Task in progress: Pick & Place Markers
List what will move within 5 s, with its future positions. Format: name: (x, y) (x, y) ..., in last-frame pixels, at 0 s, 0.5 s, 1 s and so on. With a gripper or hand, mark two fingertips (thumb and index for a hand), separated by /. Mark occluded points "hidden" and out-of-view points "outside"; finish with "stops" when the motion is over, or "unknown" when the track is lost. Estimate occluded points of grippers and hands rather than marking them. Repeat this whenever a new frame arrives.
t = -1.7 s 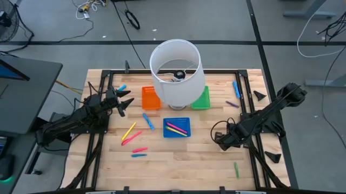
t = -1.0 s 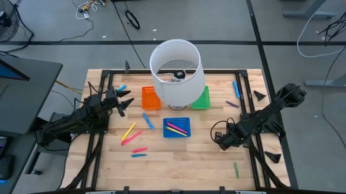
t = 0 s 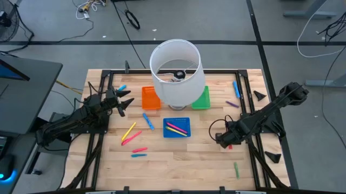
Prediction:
pink marker: (229, 138) (227, 133) (225, 128) (220, 124) (213, 119) (210, 110) (208, 100) (204, 95) (201, 97) (198, 98) (196, 98)
robot's right gripper: (229, 143)/(231, 143) (225, 137)/(227, 137) (224, 133)/(225, 133) (218, 129)/(219, 129) (212, 123)/(213, 123) (209, 113)/(210, 113) (206, 104)/(207, 104) (201, 98)/(202, 99) (198, 101)/(199, 101) stops

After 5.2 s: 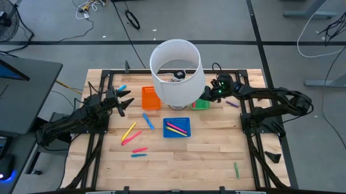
robot's right gripper: (199, 97)/(201, 98) (204, 99)/(206, 100) (212, 96)/(215, 96) (225, 95)/(229, 95) (225, 95)/(229, 95) (227, 90)/(231, 91) (229, 82)/(233, 83) (221, 71)/(224, 72) (227, 69)/(230, 70) (227, 72)/(231, 72) (226, 78)/(230, 77)

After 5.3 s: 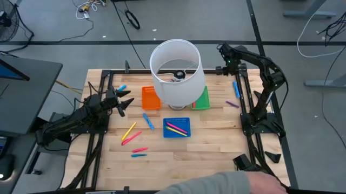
hand on the left: (267, 193)/(285, 192) (262, 190)/(281, 188) (258, 186)/(277, 184) (256, 182)/(274, 181) (256, 180)/(275, 180) (255, 179)/(274, 179) (254, 178)/(272, 178) (250, 175)/(267, 174) (249, 171)/(266, 170) (249, 167)/(265, 166) (249, 166)/(265, 165)
hand on the right: outside outside (240, 188)/(255, 183) (238, 187)/(254, 181) (238, 187)/(255, 181) (238, 187)/(254, 181) (236, 186)/(253, 181) (235, 185)/(252, 179) (235, 182)/(252, 176) (236, 178)/(252, 174) (235, 178)/(252, 173)
robot's right gripper: (228, 76)/(231, 76) (227, 76)/(231, 76) (231, 79)/(234, 78) (231, 80)/(235, 79) (232, 82)/(237, 81) (232, 82)/(237, 82) (229, 83)/(237, 82) (230, 85)/(238, 84) (230, 84)/(237, 83) (229, 85)/(237, 83) (227, 85)/(234, 84)

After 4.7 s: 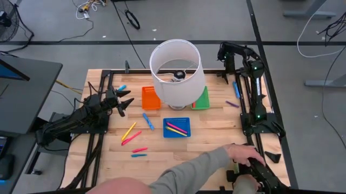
blue marker: (236, 89) (235, 91) (234, 91) (232, 91) (230, 90) (229, 87) (224, 86) (217, 88) (210, 93) (204, 96) (200, 98)
hand on the left: (249, 166)/(265, 165) (249, 167)/(265, 165) (246, 168)/(262, 167) (246, 168)/(262, 167) (251, 170)/(267, 170) (257, 174)/(275, 175) (261, 182)/(280, 182) (256, 189)/(276, 187) (244, 193)/(263, 188) (234, 193)/(253, 188) (232, 193)/(251, 189)
hand on the right: (236, 177)/(252, 172) (235, 178)/(251, 173) (237, 178)/(250, 173) (238, 177)/(249, 173) (239, 179)/(250, 173) (241, 181)/(252, 175) (241, 185)/(252, 179) (236, 190)/(248, 185) outside outside outside
robot's right gripper: (228, 85)/(235, 84) (225, 85)/(232, 85) (227, 86)/(234, 85) (228, 86)/(232, 85) (228, 86)/(229, 86) (227, 81)/(228, 81) (224, 78)/(225, 78) (216, 81)/(217, 81) (209, 86)/(210, 86) (203, 90)/(203, 90) (198, 89)/(199, 89)

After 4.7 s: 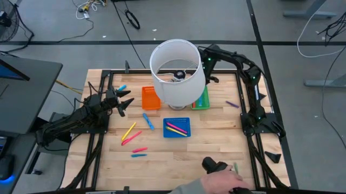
hand on the left: (231, 193)/(251, 189) (232, 193)/(251, 189) (232, 193)/(251, 189) (233, 193)/(252, 190) (248, 183)/(265, 192) (249, 176)/(267, 188) (245, 177)/(264, 190) outside outside outside outside
robot's right gripper: (199, 89)/(200, 90) (198, 89)/(200, 89) (198, 89)/(203, 90) (198, 89)/(203, 90) (203, 82)/(207, 82) (209, 81)/(212, 79) (212, 79)/(214, 75) (218, 85)/(221, 81) (231, 97)/(233, 93) (235, 100)/(237, 96) (234, 99)/(236, 94)

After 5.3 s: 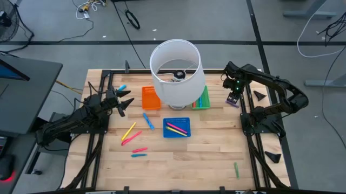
purple marker: (232, 104) (232, 104) (232, 104) (232, 104) (233, 104) (236, 103) (236, 107) hidden (236, 135) hidden hidden
robot's right gripper: (233, 99)/(236, 94) (234, 105)/(236, 100) (233, 107)/(234, 102) (233, 106)/(234, 104) (234, 107)/(235, 106) (238, 105)/(238, 104) (239, 112)/(239, 111) (238, 127)/(238, 127) (232, 143)/(232, 142) (223, 156)/(223, 155) (209, 159)/(209, 158)

